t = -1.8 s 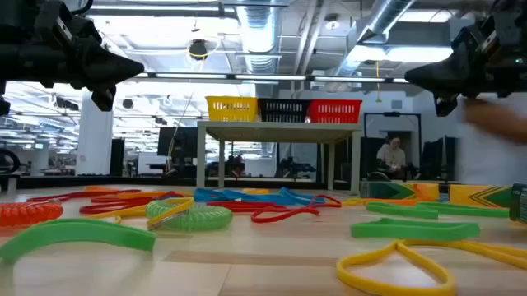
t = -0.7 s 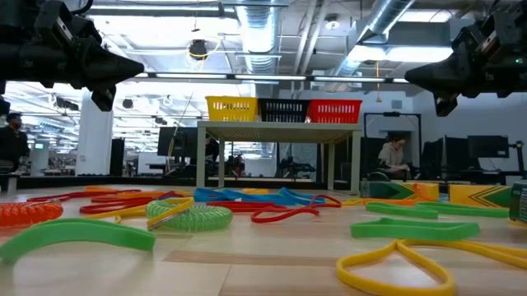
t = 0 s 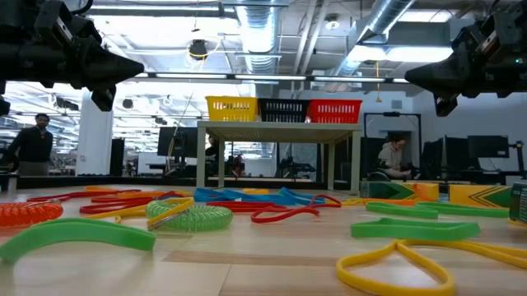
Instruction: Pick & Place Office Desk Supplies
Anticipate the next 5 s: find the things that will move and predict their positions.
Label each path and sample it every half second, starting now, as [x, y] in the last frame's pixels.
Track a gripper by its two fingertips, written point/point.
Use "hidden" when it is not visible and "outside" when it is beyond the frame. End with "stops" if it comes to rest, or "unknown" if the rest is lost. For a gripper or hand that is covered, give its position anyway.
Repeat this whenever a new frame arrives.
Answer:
robot's left gripper: [143, 70]/[143, 70] [144, 52]/[144, 52] outside [162, 72]/[162, 72] [147, 111]/[148, 106] [118, 147]/[124, 145] [100, 163]/[111, 161] [89, 180]/[99, 181] [85, 193]/[93, 194] [93, 189]/[98, 189] [94, 193]/[95, 193]

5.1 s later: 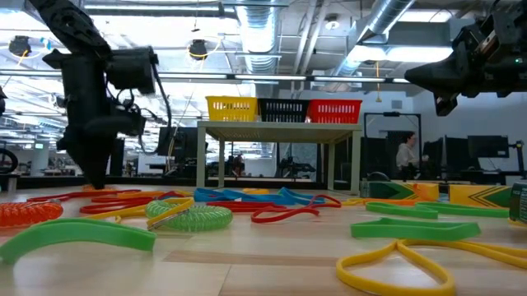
small orange rubber band: [99, 187] [168, 126] [210, 74] [226, 70] [232, 95] [232, 109] hidden hidden hidden hidden hidden
robot's left gripper: [101, 187]/[101, 187] [176, 130]/[176, 130] [216, 63]/[216, 63] [225, 62]/[225, 62] [233, 94]/[233, 94] [229, 100]/[231, 100] [226, 78]/[234, 76] [196, 58]/[200, 49] [169, 131]/[169, 129] [158, 175]/[159, 174] [157, 180]/[156, 180]

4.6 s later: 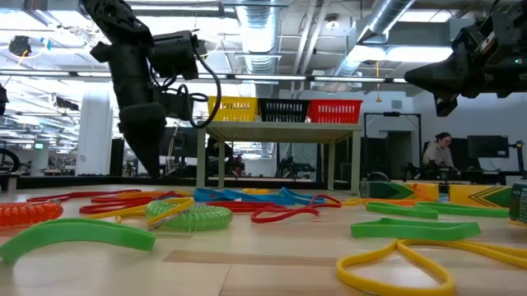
orange rubber band: [143, 195] [143, 195] [143, 194] [144, 194] [171, 166] [224, 83] [234, 82] [233, 102] hidden hidden hidden
robot's left gripper: [155, 178]/[156, 177] [157, 180]/[156, 180] [154, 197]/[153, 199] [149, 200]/[149, 200] [187, 152]/[187, 152] [236, 68]/[236, 68] [237, 47]/[237, 47] [237, 96]/[237, 96] [234, 94]/[240, 95] [206, 60]/[214, 55] [167, 87]/[173, 84]

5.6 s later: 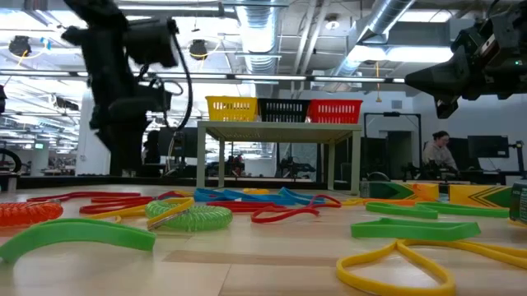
long red rubber band: [83, 196] [83, 196] [83, 196] [131, 167] [180, 137] [239, 88] [241, 71] [244, 104] [244, 108] hidden hidden
robot's left gripper: [128, 169]/[136, 170] [119, 183]/[126, 184] [108, 199]/[113, 202] [114, 197]/[114, 197] [188, 120]/[188, 120] [229, 44]/[229, 44] [234, 35]/[234, 35] [243, 84]/[243, 84] [241, 80]/[247, 81] [234, 54]/[244, 49] [219, 71]/[223, 58]

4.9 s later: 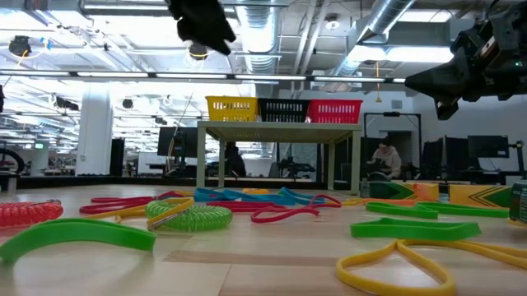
robot's left gripper: [228, 55]/[232, 43] [213, 114]/[218, 102] [199, 146]/[203, 139] [204, 170]/[206, 165] [255, 134]/[258, 126] [347, 118]/[355, 109] [355, 135]/[364, 128] [253, 85]/[255, 70] [218, 76]/[221, 57] stops
robot's right gripper: [404, 84]/[404, 85] [404, 85]/[404, 86] [404, 85]/[404, 86] [404, 85]/[404, 86] [404, 85]/[404, 87] [405, 87]/[404, 88] [405, 82]/[404, 84] [391, 103]/[389, 108] [407, 145]/[408, 152] [409, 189]/[417, 192] [406, 165]/[411, 174]

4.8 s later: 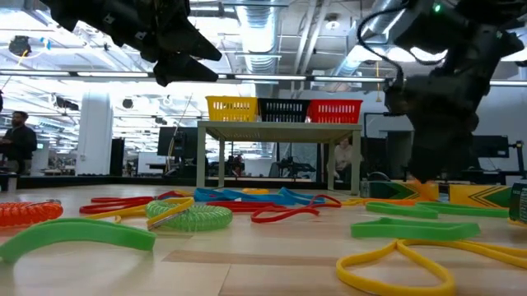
wide orange rubber band: [422, 190] [422, 195] [421, 197] [419, 187] [386, 130] [318, 46] [312, 43] [306, 39] [289, 37] [266, 36] [246, 53]
robot's left gripper: [218, 77]/[220, 58] [217, 77]/[220, 57] [217, 77]/[220, 57] [217, 77]/[220, 57] [230, 57]/[232, 35] [266, 33]/[267, 6] [286, 24]/outside [317, 28]/[320, 4] [318, 28]/[319, 24] [305, 42]/[305, 42] [252, 52]/[252, 52]
robot's right gripper: [410, 173]/[416, 180] [412, 181]/[416, 186] [411, 201]/[416, 203] [410, 195]/[411, 195] [358, 101]/[358, 101] [304, 17]/[304, 17] [296, 15]/[296, 15] [295, 11]/[295, 11] [295, 11]/[295, 11] outside/[297, 3] outside

